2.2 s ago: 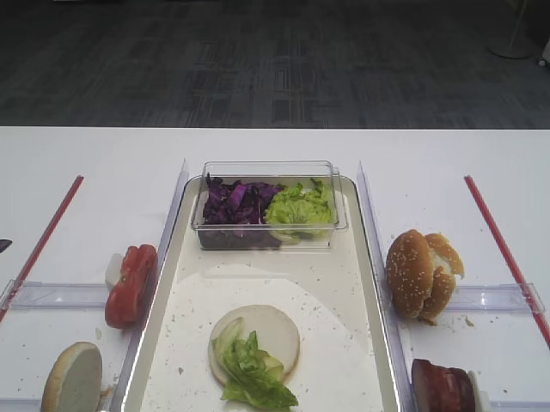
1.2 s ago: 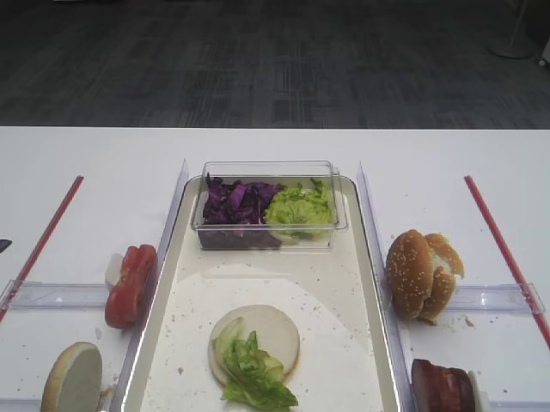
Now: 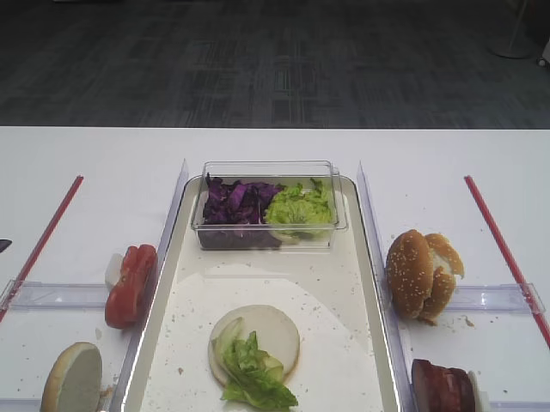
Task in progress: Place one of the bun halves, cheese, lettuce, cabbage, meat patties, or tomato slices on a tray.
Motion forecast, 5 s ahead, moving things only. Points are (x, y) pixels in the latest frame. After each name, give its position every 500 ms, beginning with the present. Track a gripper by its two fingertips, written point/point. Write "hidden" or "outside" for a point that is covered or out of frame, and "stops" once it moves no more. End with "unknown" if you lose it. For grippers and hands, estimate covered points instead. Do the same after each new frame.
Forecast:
robot's left gripper: outside outside outside outside outside outside/(12, 254) outside/(22, 254) (55, 235)/(102, 242) (105, 255)/(154, 263) (120, 257)/(169, 259) (134, 272)/(181, 273)

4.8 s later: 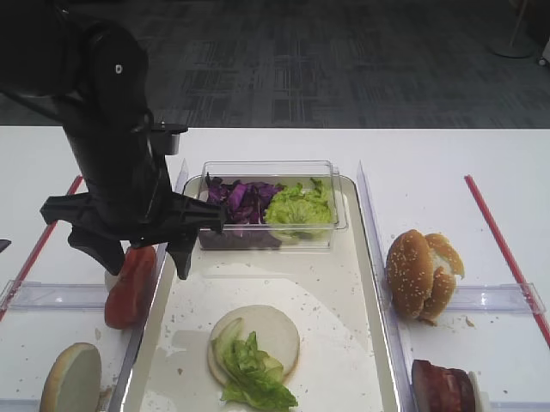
red tomato slice: (138, 285) (138, 285) (138, 285) (138, 285) (136, 285) (136, 284) (136, 278) (137, 263) (183, 279) (255, 287) (263, 301)
robot's left gripper: (129, 269)/(177, 271) (137, 280)/(183, 282) (140, 278)/(165, 280) (143, 276)/(154, 278) (139, 276)/(145, 277) (141, 277)/(142, 277) (140, 271)/(142, 271) (130, 250)/(131, 250) (180, 271)/(181, 272) (263, 276)/(264, 276) (281, 277)/(282, 277)

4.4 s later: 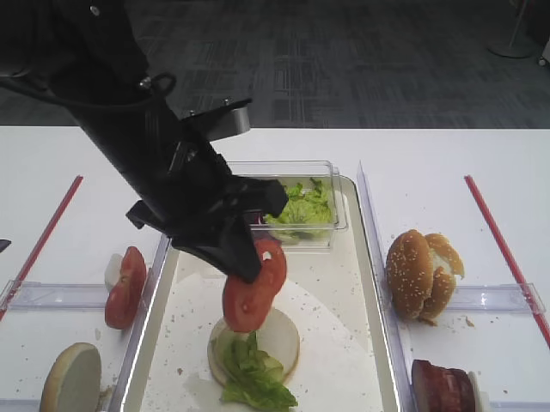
red tomato slice: (254, 286) (262, 299) (270, 313) (275, 325) (272, 332) (270, 339) (265, 346) (254, 351) stops
robot's left gripper: (253, 277)/(254, 277) (281, 276)/(282, 276) (280, 296)/(281, 296) (277, 319)/(278, 319) (273, 321)/(274, 321) (270, 336)/(270, 336) (263, 338)/(273, 338) (224, 341)/(264, 345) (222, 339)/(267, 344) (225, 299)/(272, 302) (218, 270)/(269, 271)

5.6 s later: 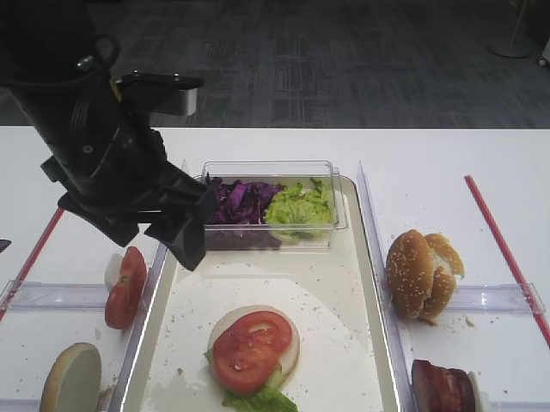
robot's left gripper: (141, 245)/(190, 259) (114, 236)/(163, 254) (5, 209)/(59, 215) outside outside outside outside stops

